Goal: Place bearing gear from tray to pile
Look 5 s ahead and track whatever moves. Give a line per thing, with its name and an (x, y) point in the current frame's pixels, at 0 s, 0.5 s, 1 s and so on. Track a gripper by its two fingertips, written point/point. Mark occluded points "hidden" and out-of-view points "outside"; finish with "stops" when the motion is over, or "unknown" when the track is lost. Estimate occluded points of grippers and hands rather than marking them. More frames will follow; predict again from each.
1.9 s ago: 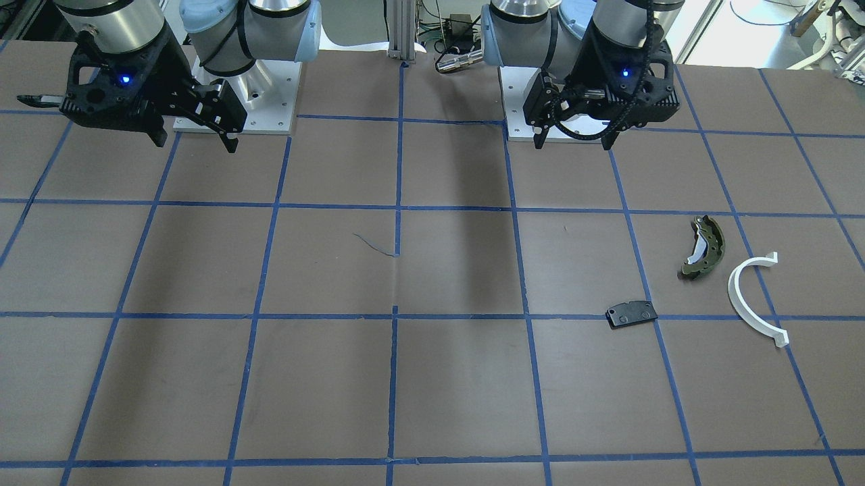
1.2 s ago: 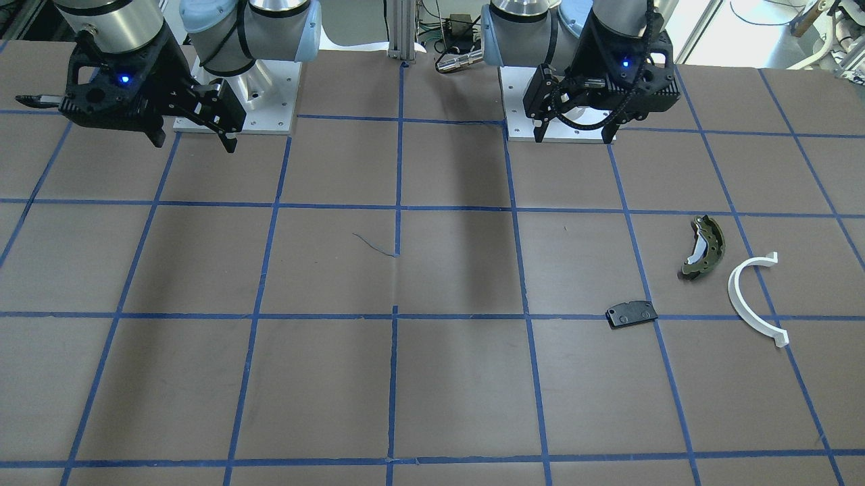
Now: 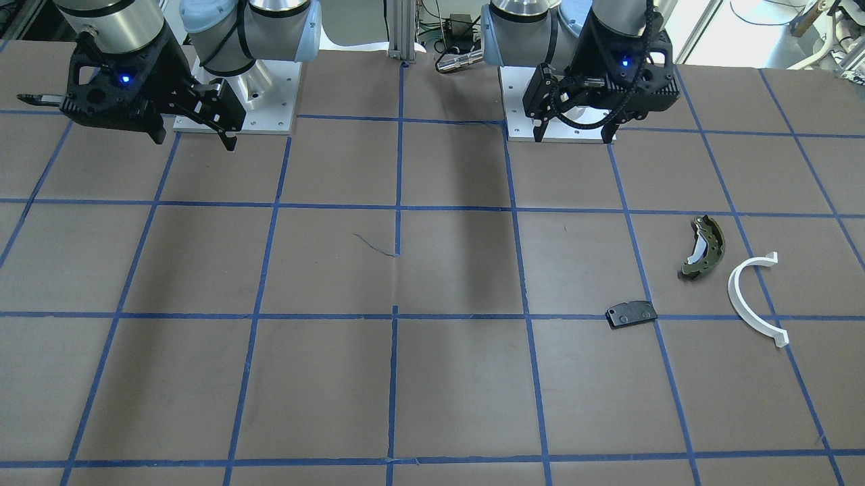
robot's right gripper: (231, 146)/(166, 139) (233, 148)/(169, 142) (231, 153)/(168, 146) (175, 162)/(112, 152) (85, 178)/(20, 174) outside outside outside outside outside outside

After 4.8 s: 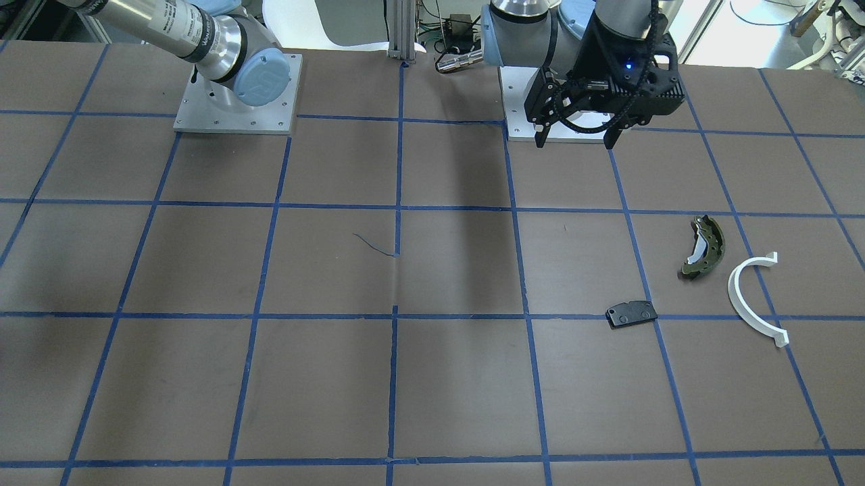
robot's right gripper: outside outside outside outside outside outside outside (8, 298)/outside (184, 303)/(169, 302) (342, 291)/(328, 289) (414, 272)/(402, 272)

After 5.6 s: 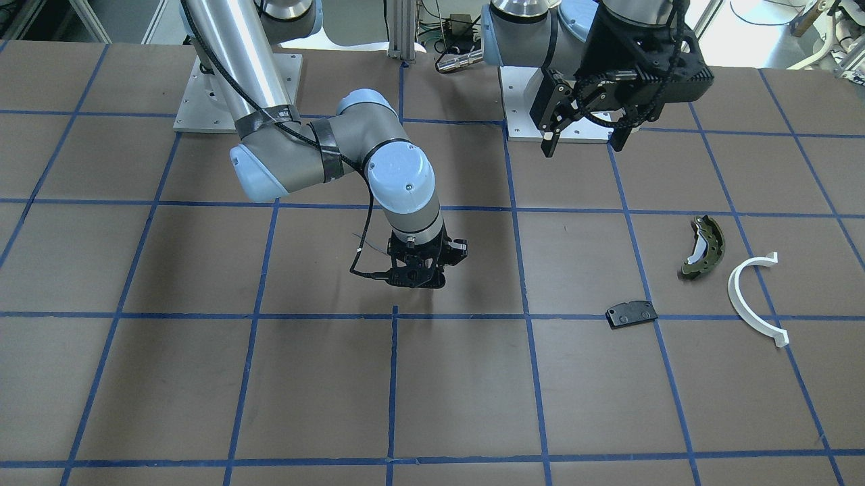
robot's left gripper: (607, 152)/(545, 157) (606, 159)/(541, 160) (565, 194)/(508, 193) (503, 219)/(454, 218) (473, 246)/(426, 248) (455, 269)/(415, 272) (448, 274)/(411, 276) (435, 280)/(423, 281) (469, 289)/(457, 289) (556, 285)/(544, 284) (632, 270)/(619, 268)
robot's right gripper: (440, 267)/(428, 266) (444, 277)/(396, 274) (354, 301)/(303, 297) (200, 291)/(142, 291) (22, 248)/outside outside outside outside outside outside outside

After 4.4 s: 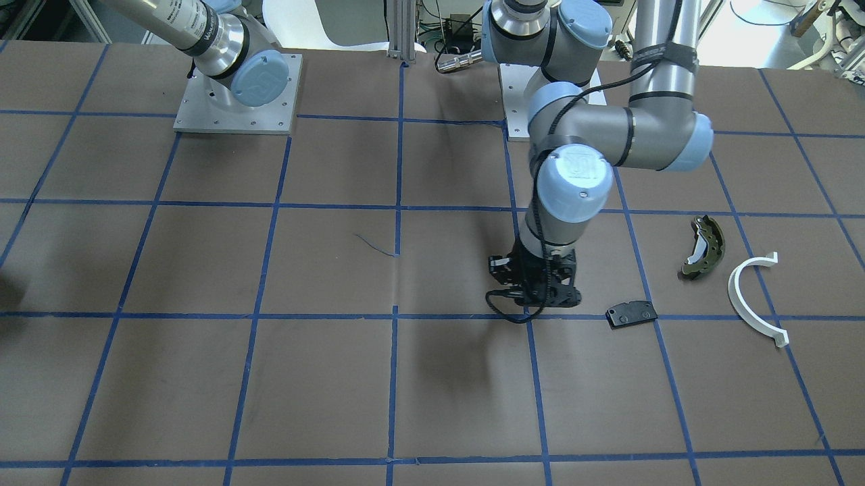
robot's left gripper: (537, 287)/(524, 287) (621, 273)/(609, 271) (644, 267)/(632, 267) (662, 265)/(631, 265) (659, 267)/(614, 267) (619, 268)/(572, 272) (582, 233)/(527, 238) (578, 184)/(514, 185) (581, 167)/(516, 165) (583, 156)/(518, 150) (584, 153)/(520, 147)
robot's right gripper: outside outside outside outside outside outside (48, 254)/(34, 256) (196, 271)/(183, 270) (328, 282)/(316, 281) (417, 263)/(405, 262) (437, 255)/(425, 254)

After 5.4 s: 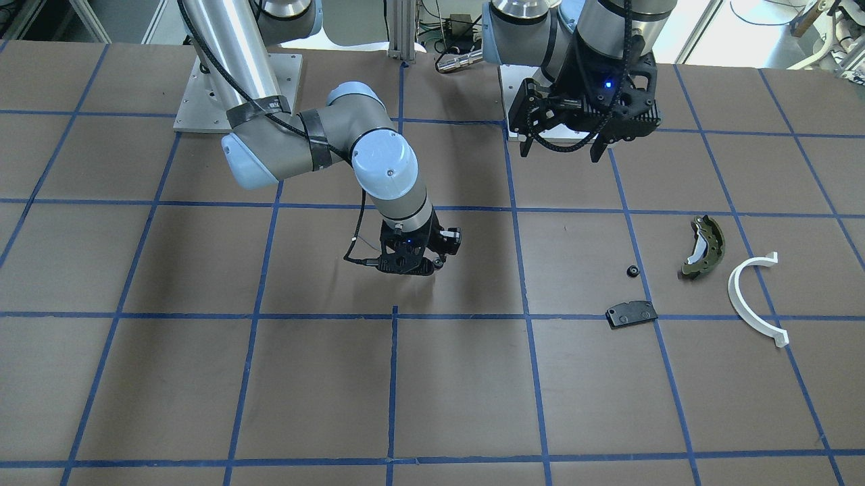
robot's left gripper: (585, 161)/(522, 156) (559, 213)/(504, 212) (510, 245)/(461, 248) (467, 257)/(422, 261) (458, 263)/(418, 266) (445, 269)/(428, 270) (472, 276)/(461, 276) (563, 267)/(552, 267) (635, 259)/(624, 258) (654, 262)/(643, 262) (673, 261)/(642, 260)
robot's right gripper: (440, 257)/(421, 256) (416, 284)/(367, 277) (305, 286)/(252, 276) (225, 234)/(166, 222) (216, 204)/(154, 191) (226, 198)/(164, 187) (248, 196)/(185, 188) stops

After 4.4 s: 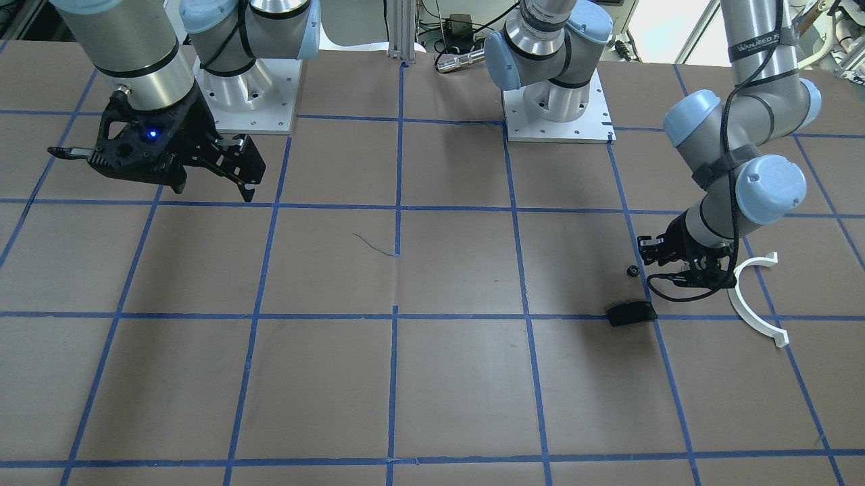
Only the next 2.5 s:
robot's left gripper: (652, 261)/(642, 261) (664, 262)/(643, 262) (682, 257)/(634, 255) (659, 216)/(606, 218) (613, 156)/(549, 154) (611, 162)/(546, 159)

